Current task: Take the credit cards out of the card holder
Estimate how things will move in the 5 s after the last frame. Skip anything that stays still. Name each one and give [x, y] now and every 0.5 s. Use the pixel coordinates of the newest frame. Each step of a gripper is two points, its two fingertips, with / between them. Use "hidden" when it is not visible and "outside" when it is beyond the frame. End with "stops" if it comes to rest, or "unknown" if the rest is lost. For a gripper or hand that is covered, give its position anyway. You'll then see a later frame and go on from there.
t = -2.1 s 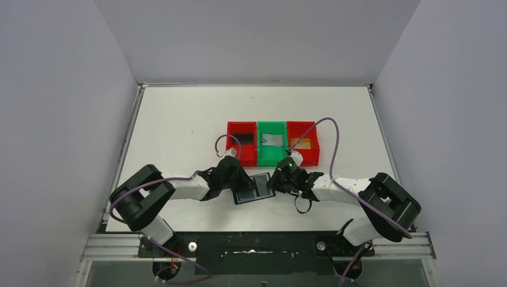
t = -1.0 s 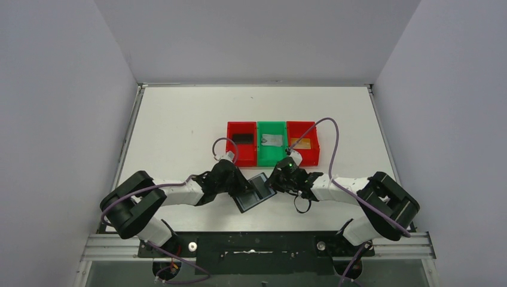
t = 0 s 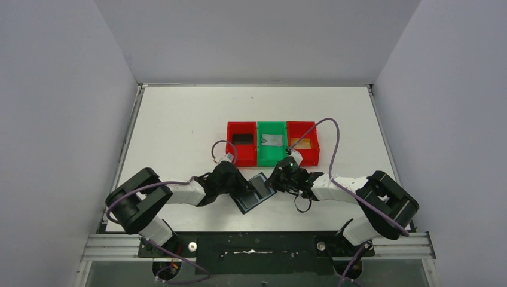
black credit card: [259, 187] [257, 188] [253, 192] [251, 196] [250, 197] [250, 196] [250, 195] [243, 187] [244, 172] stops
robot's left gripper: [256, 189]/[256, 189] [255, 188]/[255, 188] [250, 194]/[250, 194] [246, 198]/[246, 198] [245, 199]/[245, 199] [244, 199]/[245, 199] [246, 197]/[246, 197] [240, 189]/[240, 189] [240, 172]/[240, 172] stops
robot's right gripper: [265, 183]/[266, 184] [266, 183]/[267, 183] [265, 183]/[267, 183] [260, 185]/[265, 186] [248, 192]/[253, 192] [250, 192]/[251, 192] [250, 190]/[252, 191] [248, 178]/[256, 179] [246, 168]/[253, 167] [245, 169]/[247, 168] [247, 168]/[247, 168]

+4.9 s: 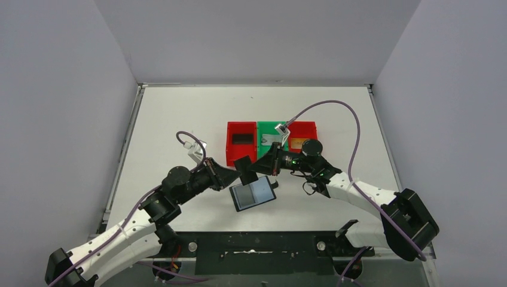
black credit card: [246, 170] [249, 166] hidden hidden hidden hidden hidden [242, 145] [242, 147] [244, 140] [244, 139]
robot's left gripper: [240, 172]/[241, 172] [221, 171]/[232, 168] [202, 181]/[219, 173] [194, 185]/[211, 175] [189, 185]/[206, 175] [189, 185]/[205, 174] [187, 185]/[203, 174] [187, 185]/[203, 174] [188, 186]/[204, 175] [191, 187]/[207, 176] [194, 187]/[211, 176]
robot's right gripper: [247, 169]/[248, 168] [250, 163]/[250, 163] [252, 146]/[252, 146] [237, 136]/[237, 136] [241, 138]/[241, 138] [241, 138]/[242, 137] [241, 135]/[242, 133] [242, 141]/[243, 134] [242, 143]/[243, 132] [239, 133]/[246, 121] [242, 160]/[258, 156]

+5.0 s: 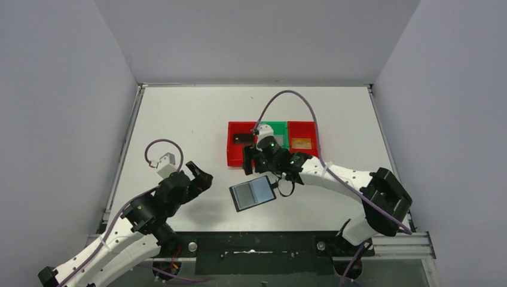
robot's left gripper: [194, 187]/[211, 176] [193, 186]/[209, 174] [193, 187]/[209, 175] [197, 189]/[213, 177] [208, 190]/[224, 180] [227, 192]/[240, 184] [237, 194]/[247, 188] [248, 190]/[251, 188] [257, 189]/[260, 187] [253, 187]/[258, 185] [249, 186]/[255, 184]
robot's right gripper: [243, 164]/[258, 161] [236, 187]/[250, 184] [237, 190]/[248, 187] [243, 187]/[243, 187] [246, 186]/[246, 186] [248, 186]/[248, 186] [250, 185]/[250, 185] [250, 185]/[251, 185] [267, 174]/[273, 176] [270, 179]/[274, 181] [258, 184]/[261, 185]

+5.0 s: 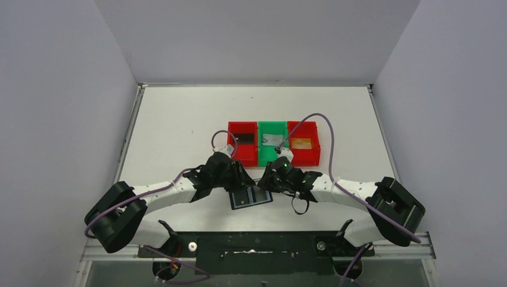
robot's left gripper: [249, 186]/[255, 183] [249, 190]/[256, 187] [251, 190]/[259, 187] [253, 188]/[259, 186] [254, 188]/[255, 188] [254, 188]/[254, 188] [252, 191]/[252, 191] [251, 193]/[251, 193] [247, 195]/[251, 193] [248, 194]/[254, 191] [249, 192]/[255, 188]

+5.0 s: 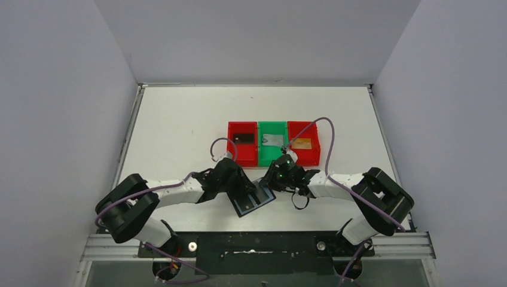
black credit card: [258, 193] [258, 193] [258, 194] [255, 195] [250, 199] [246, 203] [246, 203] [246, 203] [246, 199] [247, 191] [248, 184]
robot's left gripper: [249, 192]/[255, 188] [251, 192]/[254, 190] [252, 191]/[252, 191] [247, 194]/[247, 194] [242, 198]/[242, 198] [239, 200]/[239, 200] [238, 200]/[238, 200] [240, 200]/[241, 200] [241, 195]/[241, 195] [240, 183]/[240, 183] [244, 175]/[244, 175]
robot's right gripper: [260, 184]/[262, 185] [260, 184]/[262, 185] [260, 184]/[262, 185] [260, 184]/[262, 185] [259, 184]/[262, 185] [248, 192]/[253, 192] [243, 195]/[247, 195] [244, 195]/[247, 195] [246, 187]/[252, 187] [257, 168]/[268, 169] [248, 175]/[252, 174]

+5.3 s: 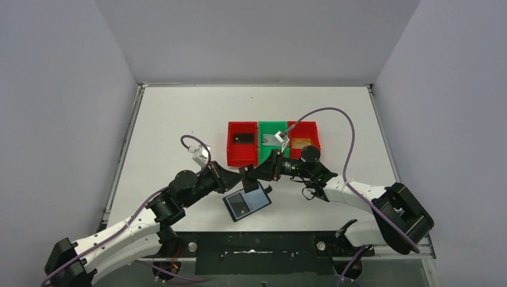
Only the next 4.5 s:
black credit card: [249, 178] [249, 176] [249, 174] [248, 174] [247, 174] [248, 161] hidden hidden hidden hidden
robot's left gripper: [244, 175]/[244, 175] [242, 171]/[242, 171] [244, 171]/[244, 171] [241, 170]/[241, 170] [242, 170]/[242, 170] [227, 173]/[235, 170] [209, 183]/[222, 175] [204, 186]/[218, 178] [200, 188]/[215, 179] [198, 189]/[213, 179]
robot's right gripper: [248, 175]/[249, 175] [250, 177]/[250, 176] [249, 175]/[249, 175] [251, 173]/[251, 173] [251, 173]/[251, 173] [250, 167]/[250, 167] [247, 146]/[247, 146] [242, 144]/[242, 144] [241, 138]/[241, 138] [244, 136]/[244, 136]

